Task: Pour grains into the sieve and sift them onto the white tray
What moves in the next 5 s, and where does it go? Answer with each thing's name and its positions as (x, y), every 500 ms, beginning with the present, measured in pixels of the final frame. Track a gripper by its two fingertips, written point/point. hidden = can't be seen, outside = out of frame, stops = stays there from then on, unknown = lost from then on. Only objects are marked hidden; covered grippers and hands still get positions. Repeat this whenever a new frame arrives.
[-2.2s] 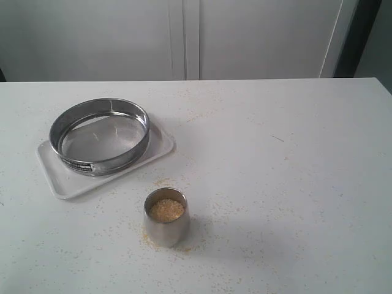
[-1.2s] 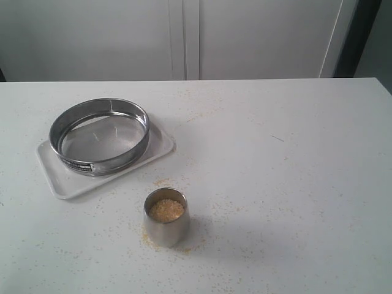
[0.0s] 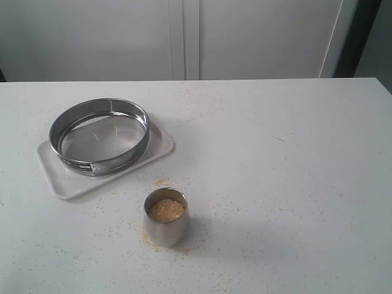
robot's right gripper: outside outside (375, 116)/(375, 116) (315, 144)/(315, 144) (268, 194)/(268, 194) (239, 221)/(239, 221) (207, 244)/(221, 205) (190, 235)/(207, 189) (176, 244)/(193, 192) (175, 240)/(194, 193) (158, 241)/(176, 190)

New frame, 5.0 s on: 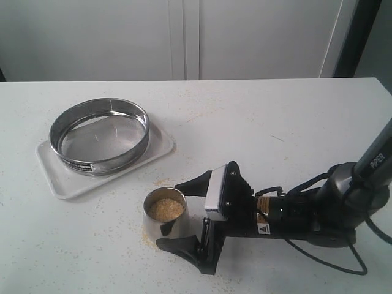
small steel cup: (166, 217) (166, 217) (165, 217) (163, 219) (162, 210) (151, 165) (140, 124) (131, 85) (125, 82) (122, 87) (124, 94)
robot's right gripper: (158, 241)/(176, 190) (145, 252)/(162, 200) (138, 254)/(155, 203) (139, 245)/(154, 206) (137, 234)/(154, 196) (128, 183)/(151, 150) (114, 139)/(143, 113) (113, 97)/(147, 75) (115, 92)/(147, 67) (124, 105)/(148, 76) (125, 107)/(141, 74)

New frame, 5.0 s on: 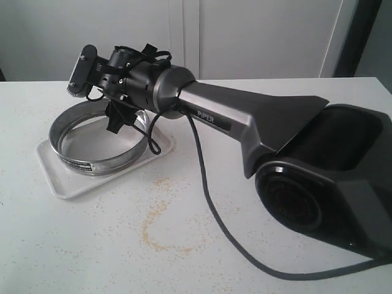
small steel cup: (124, 94) (130, 101) (125, 103) (120, 104) (115, 106) (117, 99) (118, 93) (118, 92) (115, 89) stops
robot's right gripper: (125, 107)/(141, 74) (135, 115)/(141, 80) (139, 116)/(140, 82) (139, 116)/(137, 82) (124, 116)/(120, 82) (128, 104)/(120, 70) (129, 100)/(120, 65) (131, 97)/(114, 64) (123, 94)/(102, 63) (125, 90)/(97, 64) (132, 85)/(97, 67)

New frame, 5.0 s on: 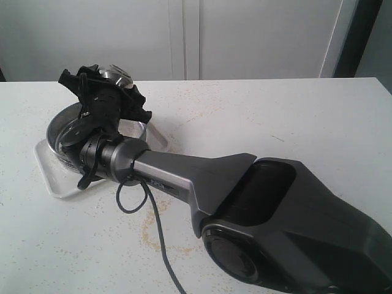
small steel cup: (113, 86) (113, 85) (119, 80) (126, 76) (130, 75) (127, 79) (116, 84) (92, 86) (96, 87) (138, 82) (189, 88)
robot's right gripper: (132, 85)/(97, 67) (133, 83)/(97, 67) (137, 79)/(101, 62) (146, 81)/(120, 51) (139, 82)/(134, 47) (136, 91)/(140, 57) (109, 98)/(128, 66) (82, 109)/(113, 84) (72, 97)/(112, 79) (116, 95)/(152, 82) (165, 99)/(197, 90)

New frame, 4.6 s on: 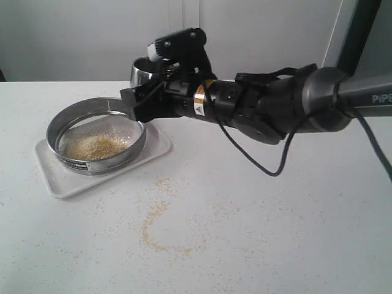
small steel cup: (149, 80) (199, 90) (223, 96) (235, 103) (254, 112) (274, 120) (282, 126) (286, 130) stops
robot's right gripper: (126, 94)/(161, 82) (174, 101)/(205, 92) (198, 107)/(229, 96) (208, 110)/(239, 100) (231, 122)/(261, 114) (252, 127)/(283, 122) (259, 130)/(290, 127) (264, 131)/(296, 127) (265, 133)/(300, 130) (263, 129)/(303, 125) (267, 89)/(311, 85)

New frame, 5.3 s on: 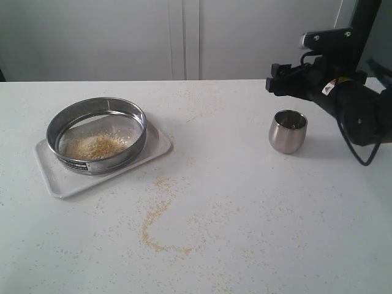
robot's right gripper: (275, 69)/(316, 65) (309, 61)/(310, 61) (321, 85)/(321, 85) (332, 104)/(332, 104) (349, 133)/(349, 133) (369, 138)/(369, 138) outside outside outside outside outside

